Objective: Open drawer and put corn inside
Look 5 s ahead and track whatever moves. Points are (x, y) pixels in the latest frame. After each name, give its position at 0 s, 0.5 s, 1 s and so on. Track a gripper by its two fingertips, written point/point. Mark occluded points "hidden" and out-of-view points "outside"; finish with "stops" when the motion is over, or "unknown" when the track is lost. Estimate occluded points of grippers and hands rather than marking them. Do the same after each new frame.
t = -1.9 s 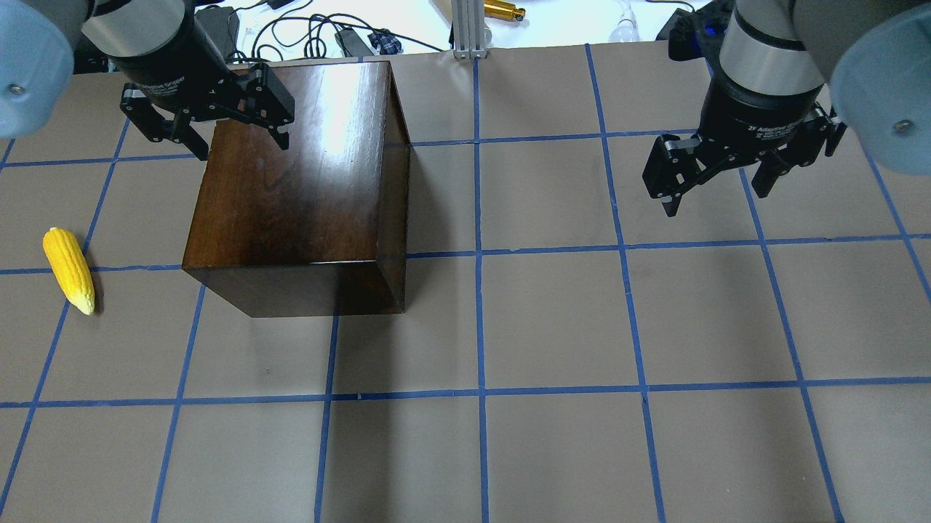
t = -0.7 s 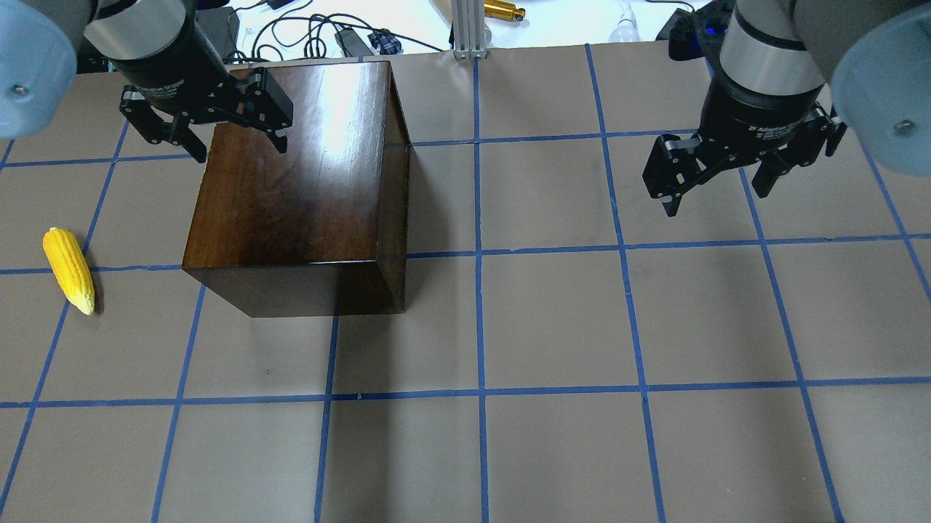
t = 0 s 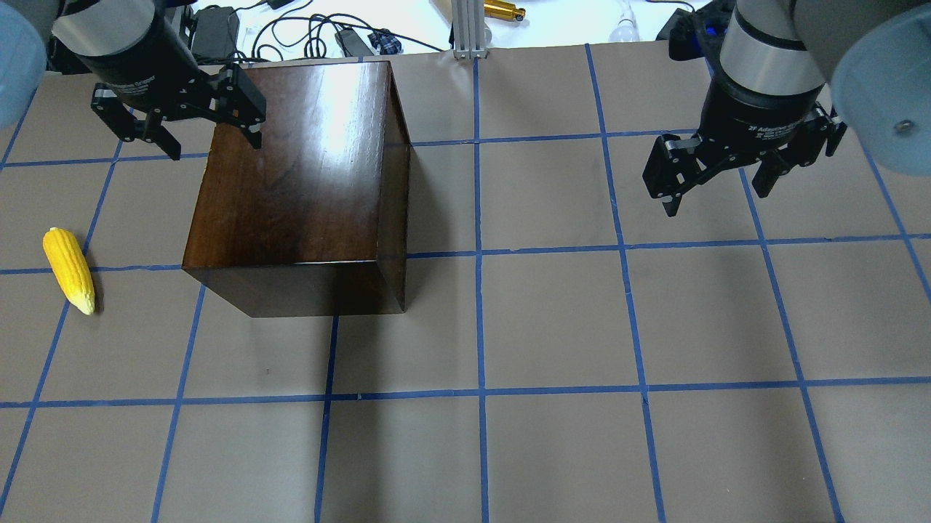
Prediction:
robot's left gripper: (182, 153)/(256, 143) (69, 159)/(143, 149) outside/(66, 171) (37, 194)/(96, 186) (70, 204)/(123, 195) (107, 194)/(152, 181) (140, 182)/(180, 176) (159, 180)/(196, 174) (171, 184)/(207, 176) (181, 189)/(216, 181) (186, 193)/(221, 185)

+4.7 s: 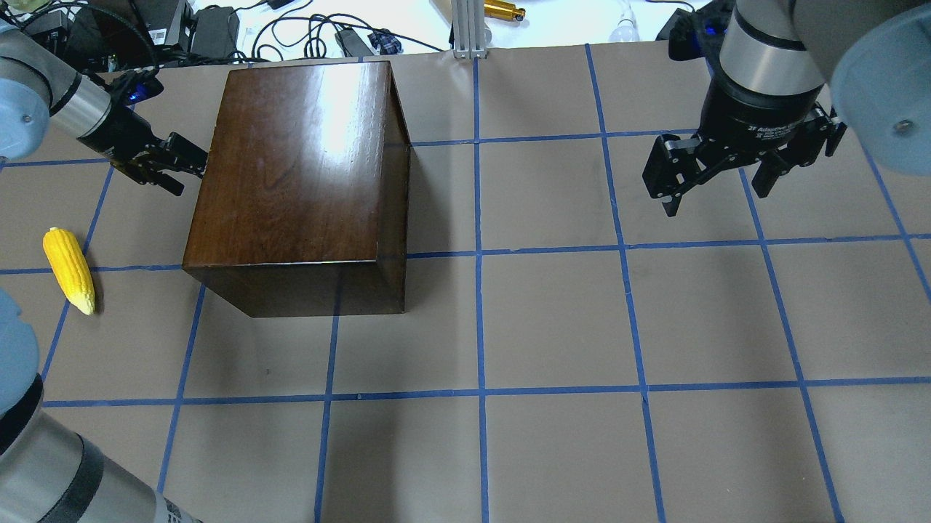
wooden drawer with pale interior: hidden hidden (266, 186) (255, 187) (241, 188) (228, 190) (217, 190) (204, 191) (194, 192) (189, 193) (186, 193)
robot's left gripper: (183, 191)/(219, 183) (187, 194)/(221, 186) (182, 194)/(217, 186) (169, 197)/(204, 188) (152, 202)/(188, 193) (133, 209)/(169, 198) (125, 211)/(161, 200) (113, 214)/(149, 202) (99, 219)/(135, 205) (91, 219)/(127, 205) (83, 216)/(120, 202)

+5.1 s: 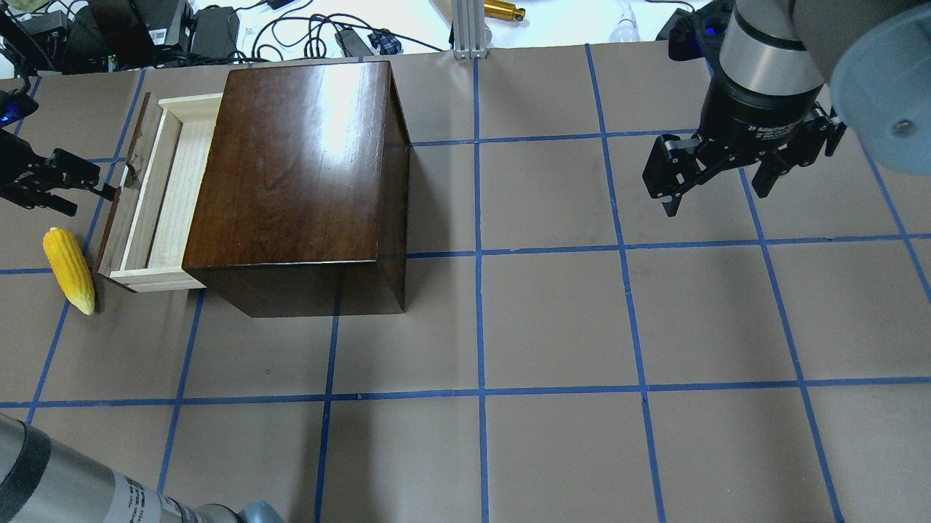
yellow corn cob: (68, 269) (68, 269) (68, 269) (68, 269) (69, 270) (70, 272) (69, 272) (63, 271) (53, 270) (51, 268) (41, 250)
robot's left gripper: (77, 211)/(114, 197) (32, 216)/(78, 207) (9, 231)/(61, 227) (23, 245)/(73, 244) (39, 256)/(86, 255) (52, 260)/(97, 258) (54, 260)/(99, 259) (63, 260)/(92, 259) (77, 259)/(80, 259) (77, 258)/(79, 258) (65, 237)/(67, 237)

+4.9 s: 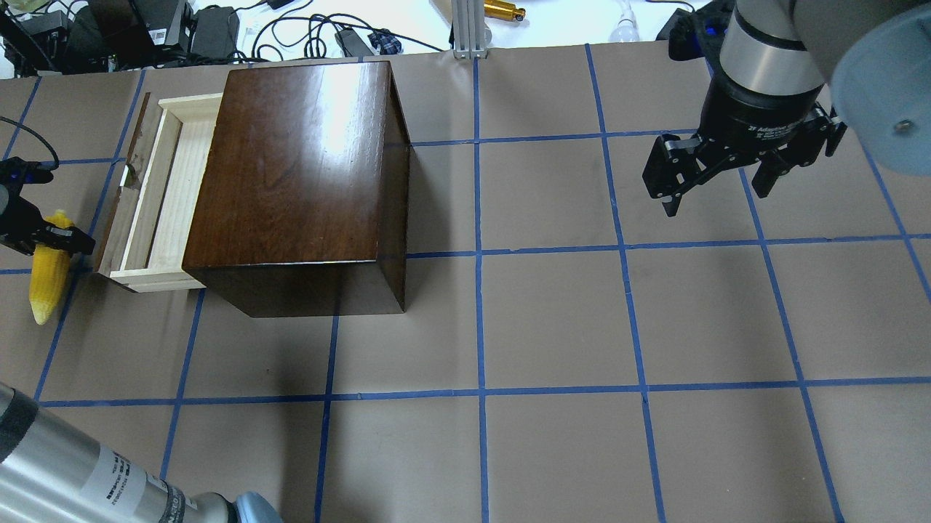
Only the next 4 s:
yellow corn cob: (49, 266) (19, 208) (56, 194) (101, 184) (144, 177) (170, 187) (177, 190) stops
robot's left gripper: (70, 247)/(72, 247) (55, 201)/(57, 201) (105, 164)/(107, 164) (158, 163)/(160, 163) (148, 164)/(177, 162) (129, 159)/(182, 155) (139, 133)/(199, 127) (202, 138)/(272, 129) (219, 161)/(292, 154)

